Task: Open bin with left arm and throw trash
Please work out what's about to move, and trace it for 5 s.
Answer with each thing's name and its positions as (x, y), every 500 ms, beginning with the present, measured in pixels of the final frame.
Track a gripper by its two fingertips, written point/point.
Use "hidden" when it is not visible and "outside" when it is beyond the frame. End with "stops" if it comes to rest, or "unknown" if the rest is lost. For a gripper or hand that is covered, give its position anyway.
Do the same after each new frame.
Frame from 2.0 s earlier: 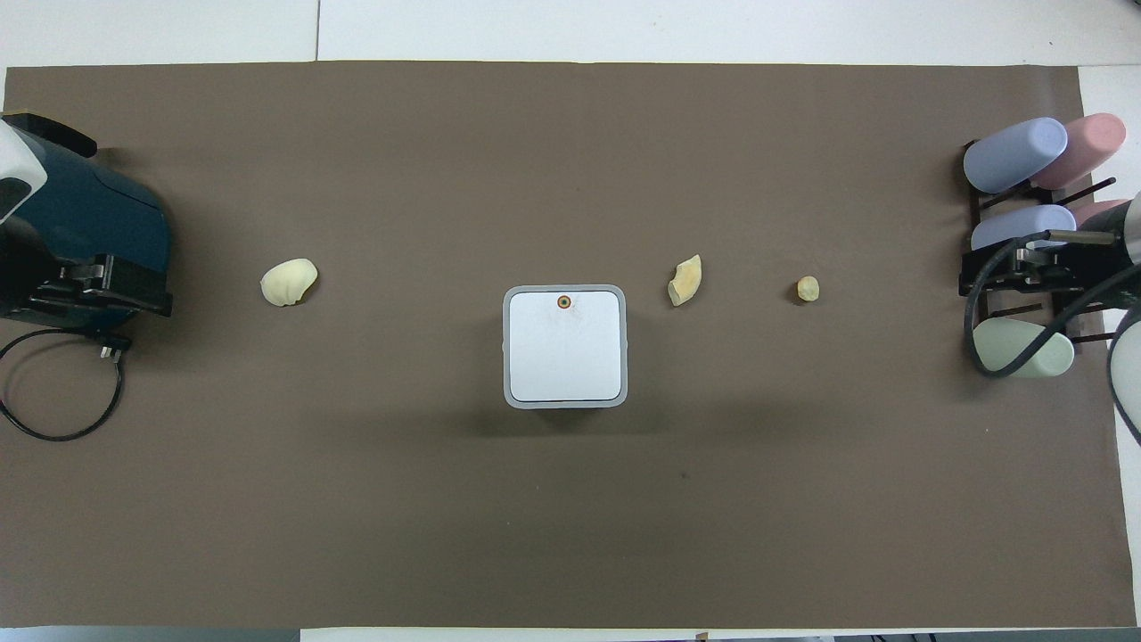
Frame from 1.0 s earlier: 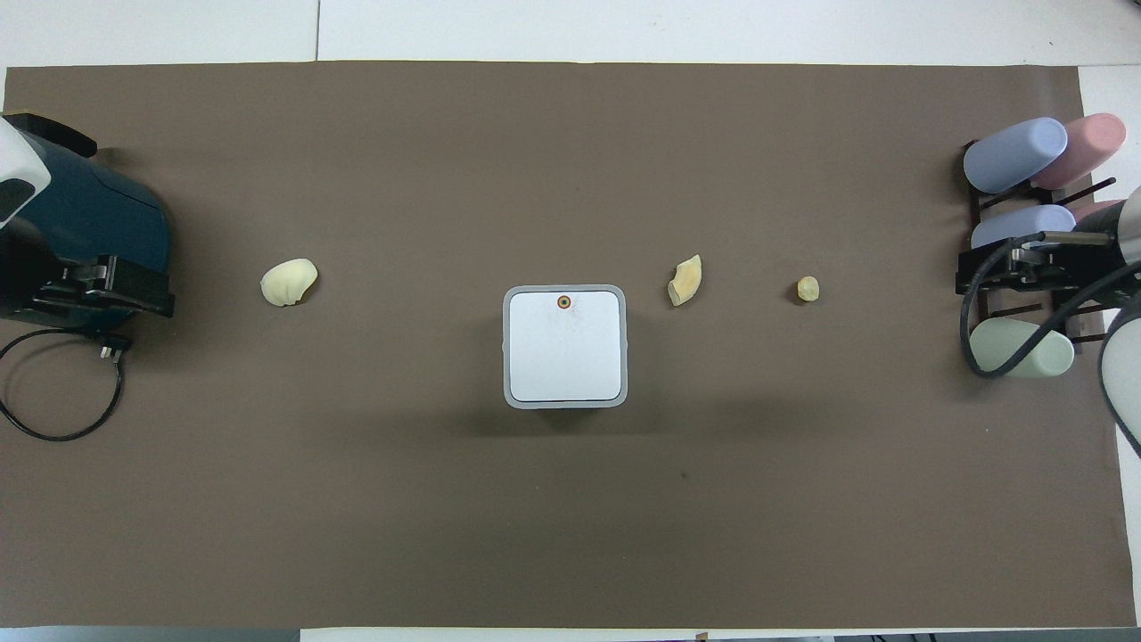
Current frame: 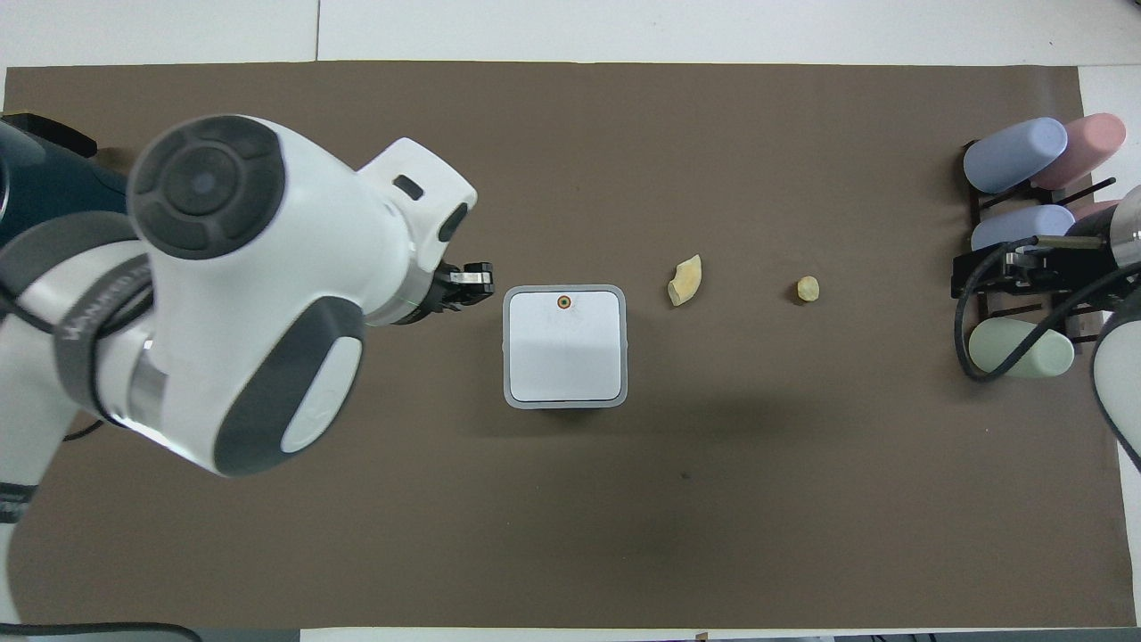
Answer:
white bin lid: (565, 346) (565, 346) (565, 346) (565, 346) (565, 346) (565, 346) (565, 348) (565, 355) (565, 391) stops
small round food scrap: (808, 289) (808, 289) (808, 289) (808, 289) (808, 289) (808, 288) (813, 283) (830, 273) (774, 275) hidden (579, 325)
robot's left gripper: (471, 297)/(459, 299) (561, 308)/(560, 308) (565, 306)/(564, 306) (563, 303)/(562, 303) (562, 304)/(561, 304) (563, 305)/(562, 305) (560, 305)/(560, 305) (504, 307)/(504, 307) (350, 287)/(341, 288) (273, 289)/(203, 275) (296, 294)/(239, 266)
robot's right gripper: (1051, 296)/(957, 288) (1023, 287)/(935, 280) (937, 274)/(871, 269) (871, 289)/(807, 288) (846, 292)/(787, 293) (808, 283)/(796, 284) (807, 287)/(804, 287) (826, 265)/(823, 265) (698, 280)/(695, 279) (598, 317)/(595, 315) (600, 320)/(592, 317)

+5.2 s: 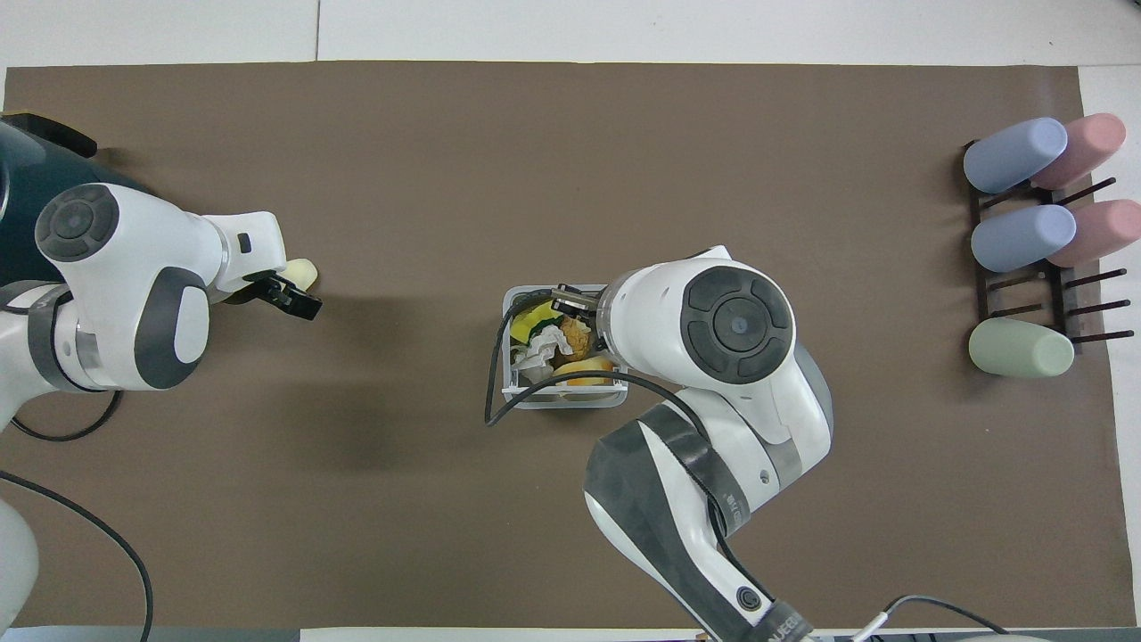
large pale food scrap: (289, 282) (289, 282) (286, 278) (309, 266) (361, 248) (489, 291) (529, 336) (544, 359) (557, 357) (593, 353) (588, 358)
yellowish wedge food scrap: hidden hidden hidden hidden (685, 280) (685, 280) (684, 282) (695, 282) (714, 284) (699, 310) (593, 334)
small round food scrap: (579, 325) (576, 333) (576, 334) (583, 345) (599, 365) (601, 367) (601, 367) (601, 367) (601, 367) hidden hidden
robot's left gripper: (307, 298)/(255, 267) (312, 291)/(264, 260) (294, 279)/(278, 268) (272, 257)/(264, 253) (353, 222)/(344, 221) (516, 273)/(506, 273) (548, 319)/(539, 318) (559, 330)/(525, 325) (575, 329)/(505, 321) (486, 258)/(413, 262) (225, 232)/(142, 235)
robot's right gripper: (607, 321)/(583, 312) (632, 329)/(563, 305) (632, 329)/(563, 305) (632, 328)/(563, 305) (700, 269)/(632, 257) (704, 252)/(644, 249) (716, 264)/(658, 268) (697, 268)/(677, 270) (723, 259)/(717, 259) (702, 290)/(696, 290) (583, 328)/(577, 327)

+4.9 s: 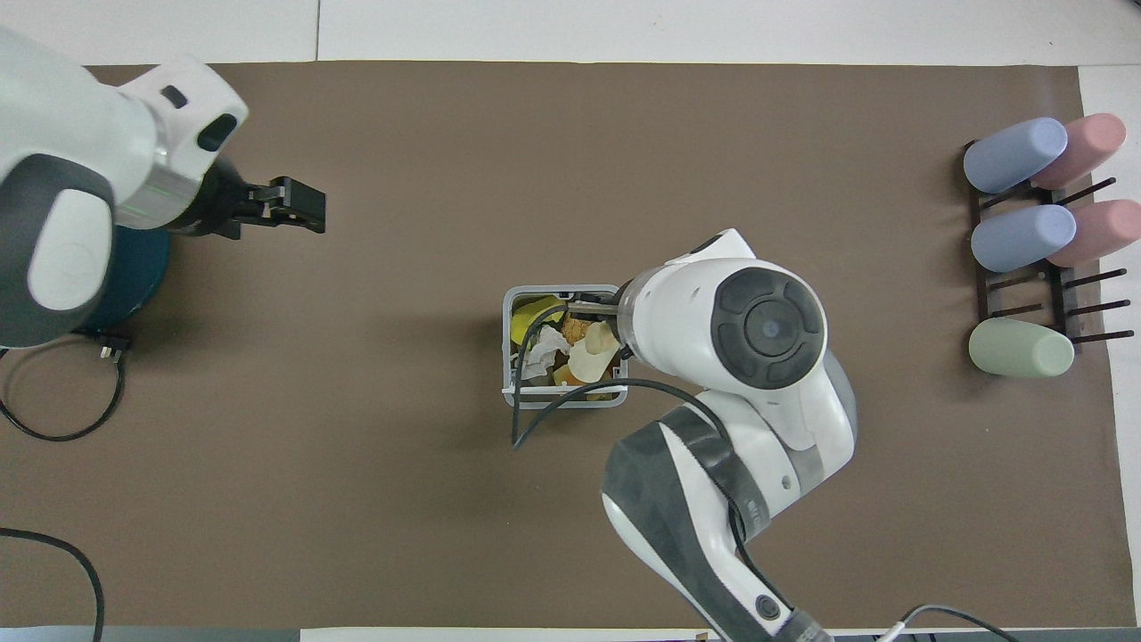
yellowish wedge food scrap: (601, 333) (558, 336) (551, 330) stops
robot's left gripper: (264, 222)/(182, 227) (149, 299)/(50, 300) (159, 311)/(61, 311) (147, 302)/(46, 300) (158, 305)/(56, 301) (159, 303)/(57, 299) (158, 302)/(57, 300) (155, 302)/(53, 301) (164, 303)/(63, 301) stops
robot's right gripper: (594, 321)/(589, 320) (598, 330)/(569, 325) (622, 333)/(550, 321) (720, 267)/(650, 258) (817, 238)/(745, 223) (945, 240)/(863, 230) (1044, 287)/(947, 279) (1070, 306)/(971, 295) (1081, 313)/(979, 302) (1078, 301)/(977, 290) (1080, 298)/(978, 288)

